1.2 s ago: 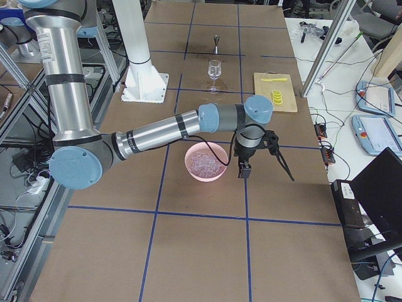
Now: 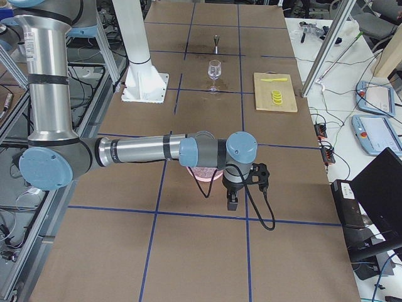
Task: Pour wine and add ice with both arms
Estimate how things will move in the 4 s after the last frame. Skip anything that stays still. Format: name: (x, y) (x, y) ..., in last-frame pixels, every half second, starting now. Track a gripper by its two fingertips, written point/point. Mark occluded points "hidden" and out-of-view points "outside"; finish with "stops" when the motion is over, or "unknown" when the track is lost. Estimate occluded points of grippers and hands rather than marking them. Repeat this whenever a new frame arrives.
robot's right gripper: (230, 183)/(230, 206) (225, 190)/(225, 213) (223, 197)/(222, 220) stops

